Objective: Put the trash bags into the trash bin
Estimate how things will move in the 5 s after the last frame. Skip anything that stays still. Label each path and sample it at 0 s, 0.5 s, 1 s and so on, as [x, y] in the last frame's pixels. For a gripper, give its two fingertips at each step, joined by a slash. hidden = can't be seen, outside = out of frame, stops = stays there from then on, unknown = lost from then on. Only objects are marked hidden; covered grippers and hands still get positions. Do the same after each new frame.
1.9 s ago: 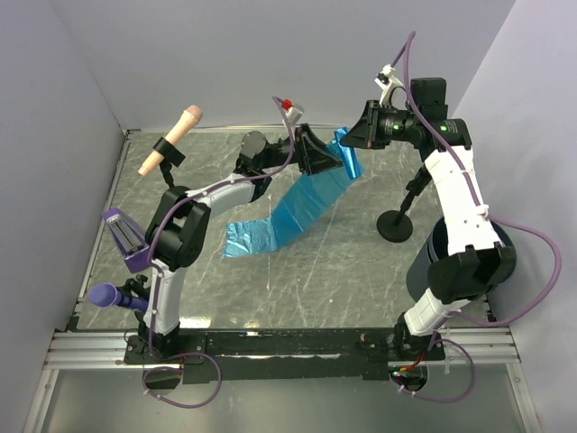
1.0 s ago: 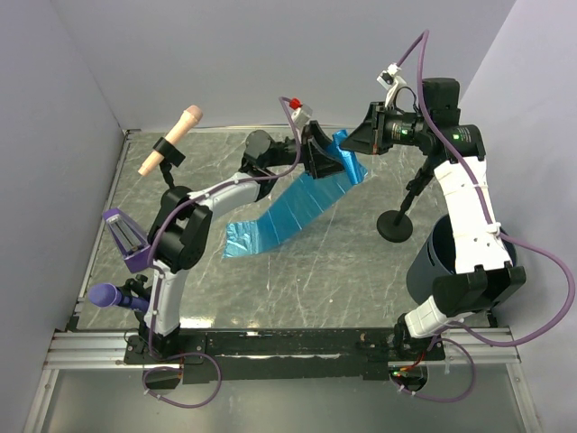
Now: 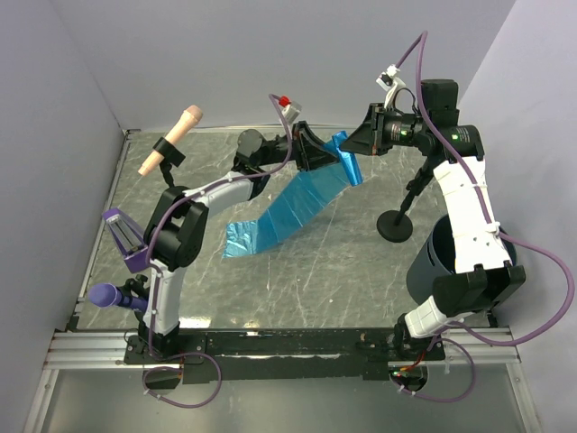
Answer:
robot's left gripper: [341, 155]/[341, 158] [342, 150]/[342, 154] [343, 156]/[343, 156] [340, 161]/[340, 161] [337, 167]/[337, 167] [328, 146]/[330, 160] [349, 150]/[349, 161] [348, 160]/[348, 165] [345, 158]/[345, 162] [343, 153]/[344, 158] [346, 152]/[346, 156]
robot's right gripper: [341, 146]/[342, 145] [341, 146]/[342, 145] [341, 142]/[343, 142] [343, 141]/[345, 141] [340, 140]/[342, 140] [347, 137]/[349, 136] stops

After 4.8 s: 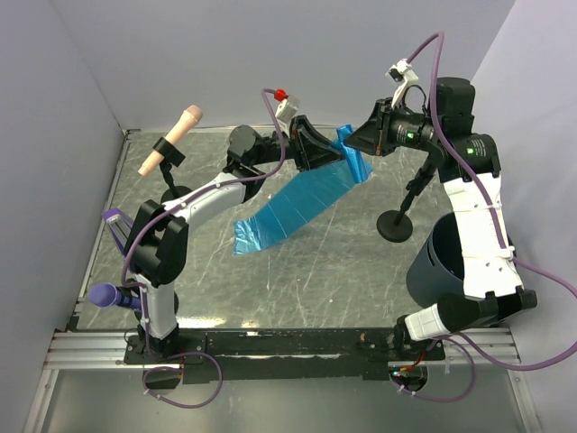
unrolled blue trash bag: [295, 202] [295, 202] [295, 201] [296, 200] [296, 199] [308, 195] [311, 184] [299, 168] [287, 153] [276, 140] [283, 149]
blue trash bag roll: [352, 153] [352, 153] [352, 153] [353, 151] [353, 149] [358, 148] [364, 155] [364, 166] [364, 177] [364, 187] [364, 186]
robot's left gripper: [345, 151]/[345, 155] [346, 154]/[346, 157] [346, 153]/[346, 155] [346, 155]/[346, 155] [347, 152]/[347, 152] [357, 150]/[357, 150] [309, 146]/[309, 146] [308, 136]/[308, 136] [304, 103]/[304, 103] [299, 67]/[299, 67] [291, 48]/[291, 48]
robot's right gripper: [345, 140]/[347, 139] [345, 140]/[346, 139] [344, 139]/[346, 139] [344, 138]/[346, 137] [346, 136]/[348, 136] [355, 135]/[357, 135] [356, 150]/[358, 150] [345, 170]/[367, 166] [324, 169]/[340, 157] [288, 188]/[303, 175] [279, 165]/[287, 156]

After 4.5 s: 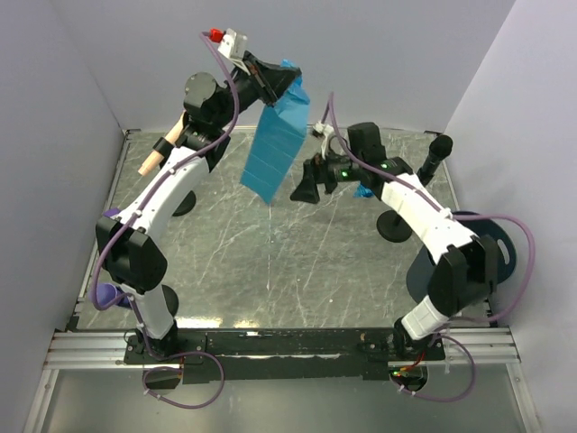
unrolled blue trash bag: [276, 139] [282, 149] [288, 158] [294, 168] [300, 177] [307, 187] [313, 197] stops
robot's left gripper: [299, 70]/[299, 70] [293, 51]/[293, 51] [285, 59]/[291, 61] [248, 139]/[270, 146] [276, 231]/[282, 260] [299, 224]/[316, 247] [310, 229]/[310, 229] [303, 192]/[303, 192] [303, 182]/[303, 182] [301, 182]/[301, 182] [288, 171]/[287, 171]
robot's right gripper: [291, 196]/[304, 182] [279, 167]/[291, 155] [286, 183]/[286, 183] [301, 189]/[301, 189] [310, 188]/[310, 188] [317, 193]/[317, 193] [324, 186]/[324, 186] [335, 174]/[348, 174] [312, 215]/[322, 192] [310, 198]/[313, 194] [311, 193]/[311, 193]

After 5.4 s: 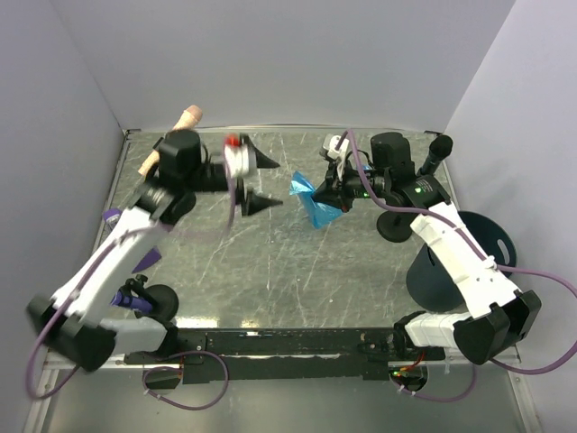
unrolled blue trash bag: [316, 202] [315, 203] [314, 204] [313, 205] [313, 206] [312, 208] [311, 209] [311, 210] stops
robot's left gripper: [277, 165]/[282, 198] [302, 181]/[299, 211] [306, 178]/[304, 199] [307, 184]/[306, 190] [307, 189]/[307, 189] [306, 184]/[306, 184] [301, 183]/[301, 183] [301, 183]/[301, 183] [308, 177]/[308, 177] [307, 179]/[307, 179] [308, 171]/[308, 171]
robot's right gripper: [310, 198]/[310, 198] [310, 201]/[310, 201] [310, 201]/[310, 201] [309, 203]/[309, 203] [308, 206]/[314, 191] [309, 203]/[323, 181] [313, 198]/[318, 188] [313, 192]/[313, 192] [303, 186]/[303, 186] [305, 179]/[305, 179] [303, 179]/[303, 179]

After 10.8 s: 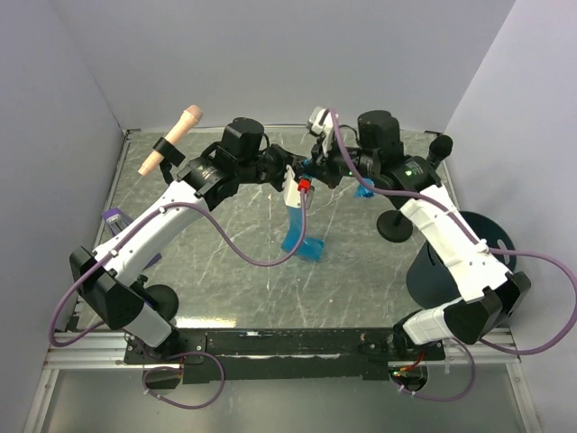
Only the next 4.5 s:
robot's left gripper: [306, 161]/[306, 161] [308, 157]/[308, 157] [308, 154]/[308, 154] [307, 154]/[307, 154] [309, 149]/[309, 149] [307, 149]/[307, 149] [307, 152]/[307, 152] [307, 160]/[307, 160] [303, 161]/[303, 161] [302, 165]/[302, 165]
robot's right gripper: [302, 169]/[302, 169] [301, 176]/[301, 176] [307, 163]/[307, 163] [307, 156]/[307, 156] [305, 158]/[305, 158] [308, 150]/[308, 150] [304, 161]/[304, 161] [304, 165]/[304, 165] [298, 178]/[298, 178] [301, 165]/[301, 165]

